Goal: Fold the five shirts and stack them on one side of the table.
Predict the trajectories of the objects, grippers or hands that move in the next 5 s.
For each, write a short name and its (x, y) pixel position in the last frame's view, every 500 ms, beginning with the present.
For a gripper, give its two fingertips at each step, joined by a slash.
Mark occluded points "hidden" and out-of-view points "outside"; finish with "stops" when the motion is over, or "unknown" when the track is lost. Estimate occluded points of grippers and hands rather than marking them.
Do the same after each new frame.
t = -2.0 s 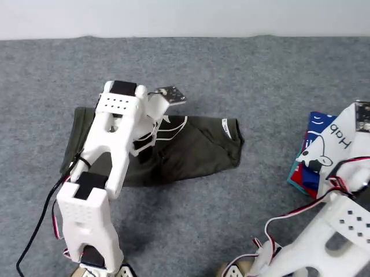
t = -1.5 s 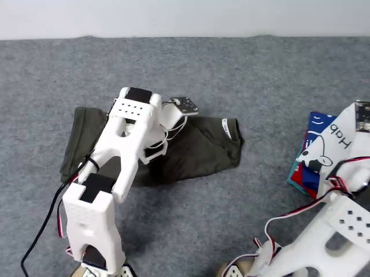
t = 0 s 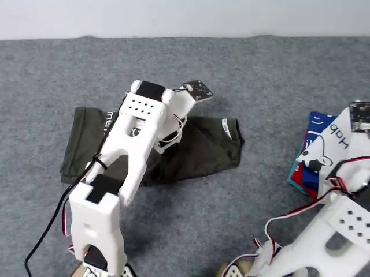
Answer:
dark green printed shirt: (149, 148) (149, 148) (149, 148) (149, 148) (149, 148) (149, 148) (149, 148) (151, 148) (159, 147) (169, 147) (187, 148)
left gripper: (158, 155)/(164, 157) (142, 163)/(147, 164) (160, 154)/(165, 155) (152, 174)/(157, 175) (131, 156)/(140, 158) (110, 143)/(123, 144) (89, 148)/(105, 147) (77, 149)/(95, 147) (103, 137)/(114, 137) (136, 130)/(140, 131) (192, 140)/(196, 143)

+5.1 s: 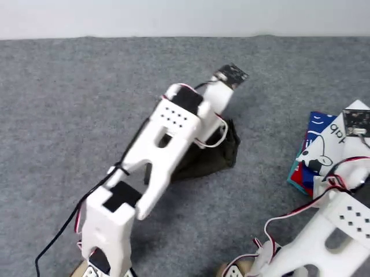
left gripper: (203, 143)/(208, 145) (205, 156)/(210, 158) (206, 169)/(213, 172) (198, 170)/(207, 175) (143, 139)/(152, 142) (79, 142)/(86, 141) (63, 152)/(69, 151) (66, 158)/(72, 157) (68, 159)/(73, 158) stops
right gripper: (326, 182)/(332, 184) (326, 182)/(332, 184) (326, 182)/(332, 184) (326, 182)/(332, 184) (287, 165)/(293, 166) (238, 133)/(248, 131) (223, 125)/(240, 122) (223, 130)/(237, 127) (222, 122)/(228, 120) (218, 113)/(225, 110) (214, 119)/(226, 114)

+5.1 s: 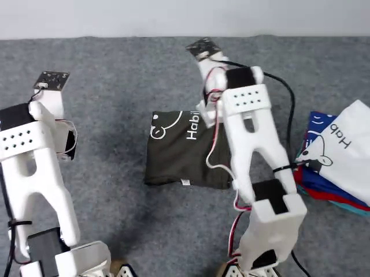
dark green printed shirt: (190, 148) (190, 148) (190, 148) (198, 151) (215, 149) (228, 135) (228, 134) (228, 133) (225, 130) stops
right gripper: (213, 121)/(227, 115) (206, 142)/(226, 135) (209, 151)/(226, 145) (223, 151)/(234, 146) (241, 138)/(246, 132) (246, 117)/(251, 108) (227, 109)/(240, 101) (206, 118)/(220, 112) (207, 111)/(215, 105) (216, 106)/(226, 99) (219, 110)/(234, 107)

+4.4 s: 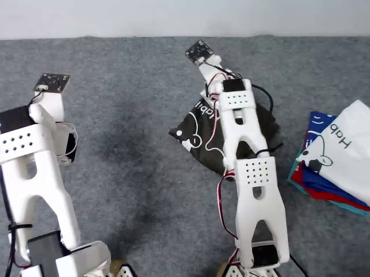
dark green printed shirt: (225, 130) (225, 130) (225, 130) (225, 130) (226, 129) (226, 129) (254, 130) (300, 132) (338, 138) (341, 154) (340, 156)
right gripper: (215, 106)/(225, 98) (219, 110)/(233, 106) (222, 114)/(240, 114) (226, 118)/(248, 122) (226, 123)/(242, 126) (226, 129)/(235, 131) (255, 128)/(261, 129) (303, 123)/(308, 124) (341, 118)/(346, 120) outside outside

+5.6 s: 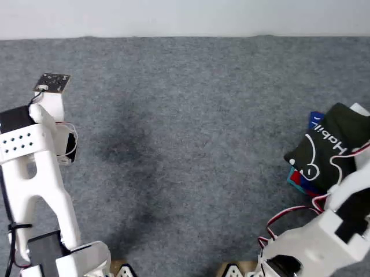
left gripper: (68, 163)/(73, 162) (68, 163)/(73, 162) (68, 162)/(73, 161) (65, 161)/(70, 159) (62, 164)/(68, 163) (58, 167)/(64, 166) (60, 162)/(66, 162) (87, 161)/(92, 161) (103, 175)/(109, 176) (107, 182)/(112, 183) (109, 186)/(114, 187)
right gripper: (364, 163)/(369, 165) outside (357, 137)/(362, 138) (337, 134)/(345, 137) (325, 139)/(341, 141) (325, 132)/(342, 136) (303, 177)/(314, 180) (288, 195)/(295, 197) (276, 209)/(281, 211) (263, 209)/(269, 210) (258, 209)/(263, 210)

